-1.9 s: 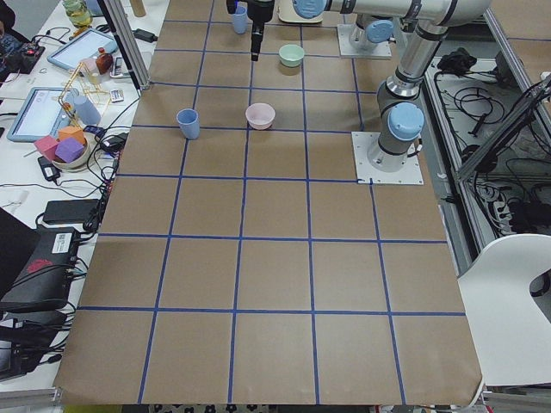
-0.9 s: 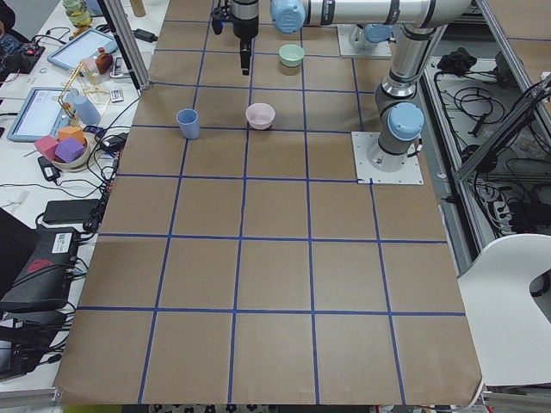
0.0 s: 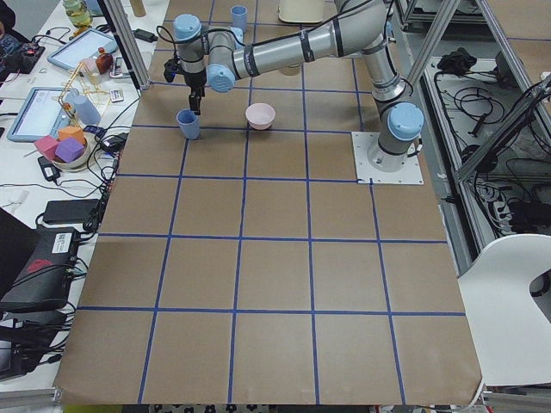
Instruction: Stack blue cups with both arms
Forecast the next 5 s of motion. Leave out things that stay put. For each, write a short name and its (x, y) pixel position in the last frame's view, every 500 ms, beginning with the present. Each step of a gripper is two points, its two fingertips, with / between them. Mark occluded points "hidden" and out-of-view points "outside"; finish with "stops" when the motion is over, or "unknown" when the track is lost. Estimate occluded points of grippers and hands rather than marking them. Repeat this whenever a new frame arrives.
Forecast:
blue cup: (189, 124) (189, 124) (189, 121) (193, 111) (211, 91) (229, 81) (240, 79) (250, 77) stops
robot's left gripper: (198, 115)/(202, 98) (192, 116)/(197, 101) (189, 119)/(193, 106) (193, 111)/(193, 110) (212, 79)/(212, 78) (239, 69)/(239, 68) (247, 71)/(247, 67) (240, 65)/(239, 51) (247, 57)/(249, 40) (260, 52)/(263, 35) (261, 60)/(263, 44)

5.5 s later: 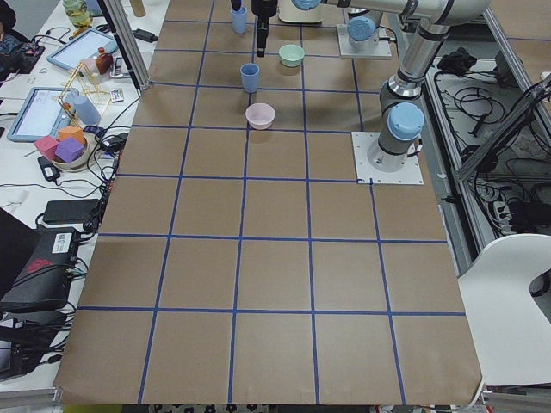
blue cup: (239, 19) (238, 17) (237, 15) (236, 19) (243, 34) (251, 50) (249, 56) (249, 64) (250, 69) stops
robot's right gripper: (239, 9)/(242, 1) (239, 14)/(241, 9) (239, 12)/(239, 12) (236, 6)/(236, 6) (246, 31)/(246, 30) (254, 45)/(254, 44) (251, 51)/(251, 51) (252, 55)/(252, 54) (247, 56)/(248, 50) (250, 23)/(251, 12) outside

